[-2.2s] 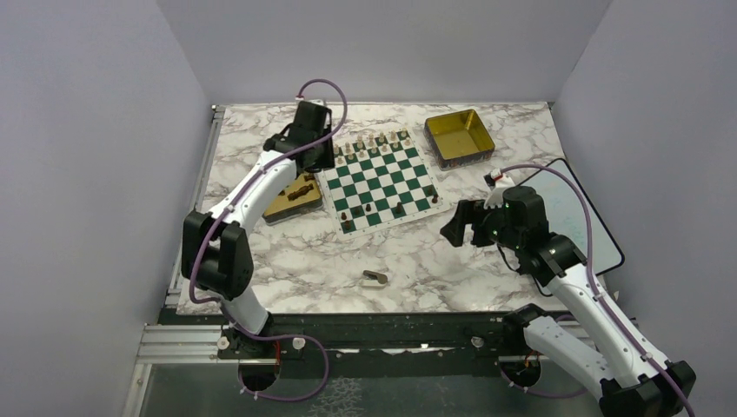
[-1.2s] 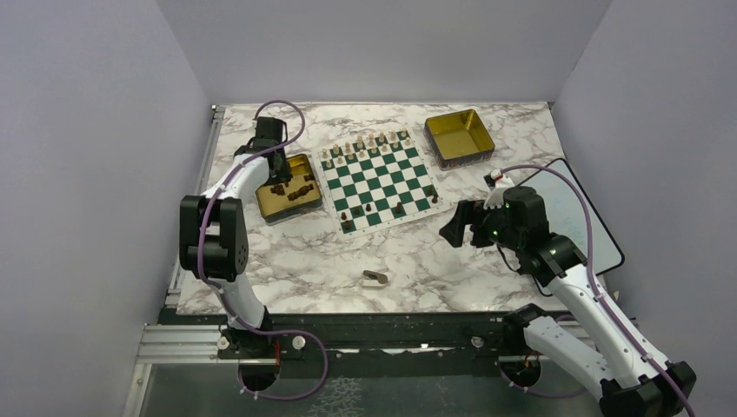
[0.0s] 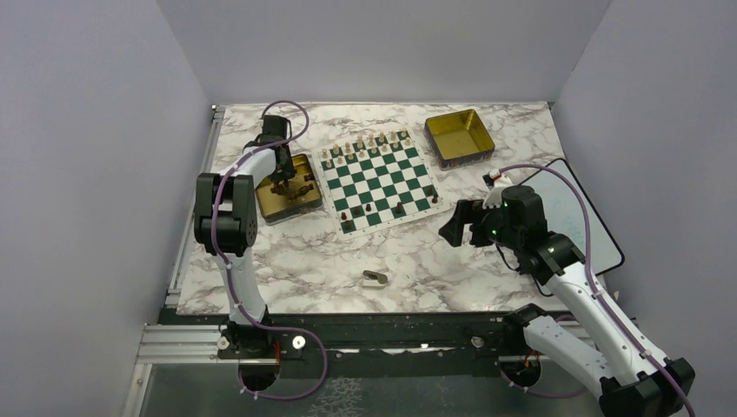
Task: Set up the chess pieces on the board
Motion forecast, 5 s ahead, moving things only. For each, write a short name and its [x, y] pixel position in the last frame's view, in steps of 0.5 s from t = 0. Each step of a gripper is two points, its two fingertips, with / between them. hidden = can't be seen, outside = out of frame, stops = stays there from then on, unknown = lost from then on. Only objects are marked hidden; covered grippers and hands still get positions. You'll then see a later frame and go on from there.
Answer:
dark brown chess piece: [284, 180] [284, 180] hidden hidden [320, 175] [330, 172] [328, 171] [327, 170] [344, 175] hidden hidden
robot's left gripper: [282, 178]/[287, 177] [285, 179]/[287, 178] [282, 172]/[285, 171] [301, 169]/[303, 168] [319, 169]/[320, 168] [325, 169]/[325, 168] [325, 169]/[326, 167] [323, 167]/[324, 166] [323, 179]/[326, 166] [310, 186]/[328, 173] [290, 199]/[316, 191]
robot's right gripper: [441, 230]/[469, 227] [441, 230]/[469, 227] [441, 224]/[467, 223] [431, 191]/[453, 193] [370, 177]/[392, 167] [325, 179]/[343, 166] [322, 175]/[332, 167] [323, 170]/[324, 170] [339, 175]/[340, 174] [394, 191]/[395, 190] [412, 244]/[413, 243]

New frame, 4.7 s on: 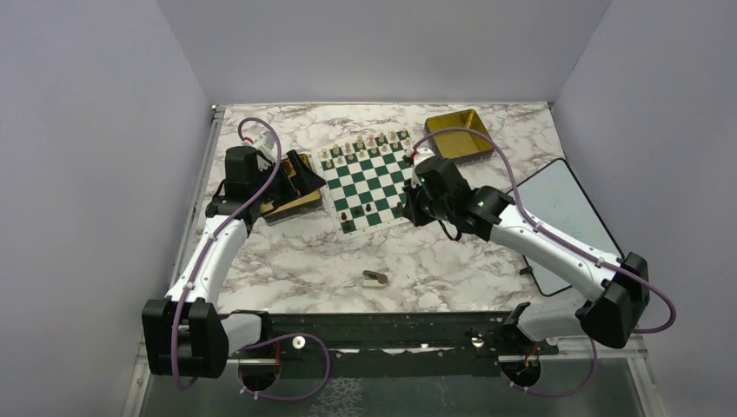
dark brown chess piece: hidden [415, 260] [414, 261] [413, 262] [413, 257] [411, 236] [413, 216] [415, 206] stops
robot's left gripper: [302, 191]/[324, 181] [285, 199]/[313, 191] stops
robot's right gripper: [407, 211]/[408, 211] [415, 256]/[417, 255] [412, 260]/[416, 257] [409, 261]/[417, 257] [414, 262]/[418, 260] [411, 243]/[415, 241] [414, 215]/[418, 214] [414, 206]/[417, 204] stops

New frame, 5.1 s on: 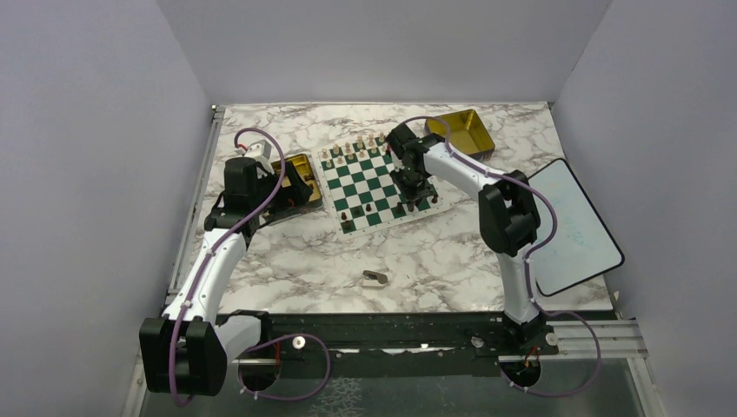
robot's left gripper: [283, 196]/[312, 190] [282, 196]/[310, 190] [280, 202]/[306, 195] [274, 185]/[289, 180] [269, 179]/[281, 174] [274, 186]/[282, 183] [278, 189]/[286, 186] [283, 188]/[288, 187] [289, 182]/[293, 181] [280, 182]/[290, 178] [283, 192]/[291, 189]
robot's right gripper: [411, 208]/[417, 205] [408, 205]/[417, 201] [409, 193]/[424, 187] [410, 201]/[433, 192] [409, 204]/[434, 194] stops

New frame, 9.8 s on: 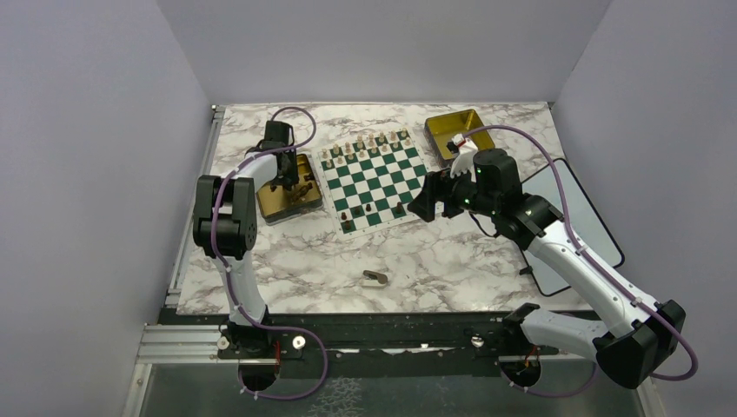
dark brown chess pawn: [274, 188] [274, 187] hidden hidden hidden hidden [377, 204] [378, 201] [379, 200] [382, 202] [394, 207]
robot's left gripper: [284, 183]/[293, 182] [286, 184]/[293, 184] [287, 174]/[293, 173] [312, 169]/[318, 170] [348, 195]/[354, 198] [360, 201]/[364, 207] [368, 203]/[370, 210] [369, 207]/[371, 213] [369, 207]/[371, 214] [372, 206]/[374, 213] [381, 215]/[384, 223]
robot's right gripper: [409, 205]/[434, 196] [409, 205]/[434, 196] [409, 203]/[436, 197] [397, 190]/[420, 189] [389, 183]/[398, 183] [380, 196]/[388, 196] [373, 202]/[380, 203] [370, 201]/[373, 202] [369, 203]/[371, 204] [371, 204]/[372, 204] [382, 217]/[384, 217]

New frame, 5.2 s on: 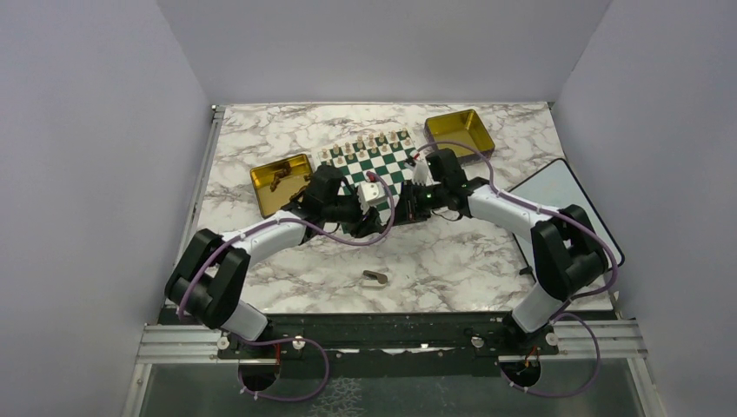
dark brown chess pawn: hidden [405, 229] [419, 231] [437, 239] [454, 236] [458, 227] stops
robot's left gripper: [381, 216]/[384, 228] [379, 216]/[384, 231] [348, 178]/[372, 198] [336, 199]/[361, 217] [325, 191]/[353, 208] stops
robot's right gripper: [388, 223]/[390, 224] [402, 228]/[404, 228] [421, 193]/[424, 193] [424, 178]/[427, 177] [423, 183]/[426, 183] [420, 189]/[423, 188] [418, 192]/[420, 192] [417, 191]/[419, 190] [418, 192]/[420, 192] [414, 192]/[422, 191] [414, 174]/[425, 172]

